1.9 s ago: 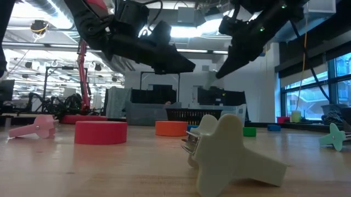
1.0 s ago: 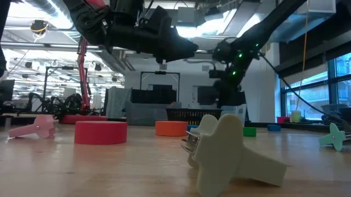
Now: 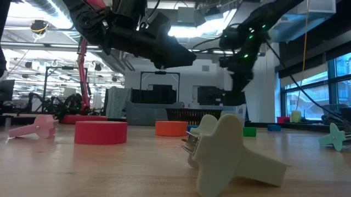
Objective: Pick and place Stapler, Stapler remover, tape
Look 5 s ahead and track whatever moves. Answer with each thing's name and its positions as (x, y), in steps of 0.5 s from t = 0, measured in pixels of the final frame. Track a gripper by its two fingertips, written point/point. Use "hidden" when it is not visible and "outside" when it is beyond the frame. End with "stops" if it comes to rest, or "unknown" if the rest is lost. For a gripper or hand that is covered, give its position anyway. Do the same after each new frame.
small blue stapler: (274, 128) (274, 128) (274, 128) (274, 128) (269, 127) (262, 127) (261, 127) (228, 99) hidden hidden hidden
robot's left gripper: (193, 63)/(197, 58) (195, 58)/(199, 52) (195, 57)/(199, 51) (195, 57)/(199, 51) (195, 57)/(199, 51) (195, 57)/(199, 52) (195, 57)/(199, 52) (195, 55)/(199, 51) (198, 45)/(201, 39) (196, 31)/(198, 26) (173, 48)/(175, 48)
robot's right gripper: (233, 97)/(235, 97) (276, 112)/(278, 111) (276, 113)/(272, 110) (278, 125)/(271, 122) (279, 132)/(272, 128) (267, 130)/(261, 126) (263, 129)/(261, 127) (230, 97)/(228, 96) (205, 103)/(204, 102) (207, 116)/(206, 114) (205, 98)/(205, 95)

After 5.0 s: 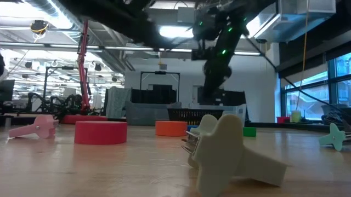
pink tape roll: hidden hidden hidden hidden hidden hidden hidden hidden (166, 94) (164, 103) (161, 114)
robot's left gripper: (173, 48)/(175, 48) (76, 63)/(65, 50) outside outside outside outside (52, 75)/(50, 74) (150, 62)/(151, 61) (162, 87)/(162, 87) (165, 109)/(165, 109) (161, 113)/(163, 114)
robot's right gripper: (205, 98)/(205, 95) (234, 89)/(234, 90) (234, 97)/(235, 97) (230, 95)/(231, 94) (229, 94)/(230, 94) (228, 93)/(229, 93) (225, 91)/(227, 91) (219, 86)/(221, 87) (217, 85)/(219, 85) stops

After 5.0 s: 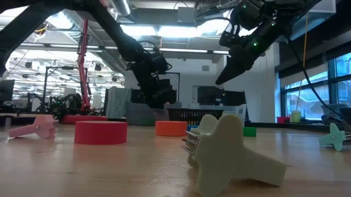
robot's left gripper: (161, 113)/(163, 114) (158, 91)/(164, 89) (145, 77)/(148, 71) (126, 96)/(127, 86) (115, 88)/(114, 76) (118, 85)/(119, 76) (118, 85)/(119, 76) (117, 85)/(118, 76) (121, 86)/(121, 79) (124, 87)/(124, 82) (124, 87)/(124, 82)
robot's right gripper: (216, 84)/(218, 84) (218, 85)/(219, 85) (217, 83)/(218, 85) (238, 87)/(234, 93) (236, 64)/(229, 75) (212, 89)/(206, 94) (268, 104)/(271, 97) (326, 126)/(333, 114) (343, 132)/outside (346, 127)/(347, 126) (307, 115)/(307, 115)

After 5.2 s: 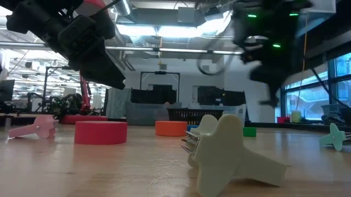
black staple remover: (269, 102) (240, 105) (217, 107) hidden hidden hidden hidden hidden hidden hidden hidden
small green stapler: (247, 132) (247, 132) (247, 132) (247, 132) (247, 132) (247, 132) (247, 132) (246, 132) (249, 132) (257, 133) (260, 134)
robot's right gripper: (272, 98)/(272, 98) (218, 84)/(218, 84) (216, 109)/(216, 109) (213, 107)/(214, 106) (228, 96)/(227, 101) (261, 115)/(255, 120) (249, 118)/(244, 120) (245, 128)/(241, 129) (252, 129)/(248, 132) (257, 129)/(249, 135) (264, 122)/(256, 133)

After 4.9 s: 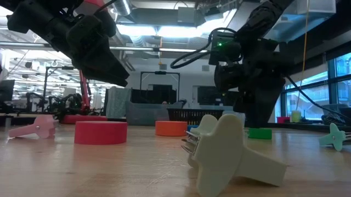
small green stapler: (260, 134) (260, 134) (229, 110) (198, 87) (196, 102) hidden hidden hidden hidden hidden hidden
black mesh basket: (196, 118) (196, 118) (196, 118) (196, 118) (196, 118) (196, 118) (198, 118) (205, 118) (204, 118) (199, 118) (194, 118)
robot's right gripper: (263, 122)/(255, 132) (265, 138)/(257, 140) (258, 131)/(255, 131) (192, 83)/(192, 83) (197, 105)/(197, 105) (197, 114)/(198, 113) (215, 116)/(216, 117) (211, 102)/(210, 98) (245, 105)/(244, 103) (230, 116)/(230, 116) (222, 112)/(222, 112)

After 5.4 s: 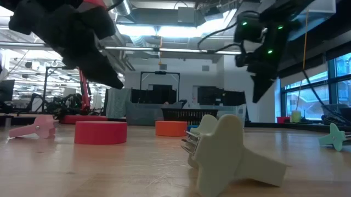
red tape roll: (101, 132) (101, 132) (100, 132) (106, 102) (147, 74) (151, 89) (154, 107) (156, 114) stops
robot's left gripper: (122, 87)/(118, 79) (117, 99)/(110, 92) (108, 132)/(101, 128) (108, 117)/(107, 117) (161, 60)/(161, 61) (149, 83)/(149, 83) (153, 110)/(154, 110) (155, 104)/(159, 106) (155, 60)/(159, 58) (115, 55)/(114, 46) (99, 78)/(93, 71)
robot's right gripper: (254, 103)/(254, 103) (251, 100)/(252, 100) (247, 98)/(248, 98) (241, 95)/(242, 95) (236, 91)/(237, 91) (228, 85)/(229, 86) stops

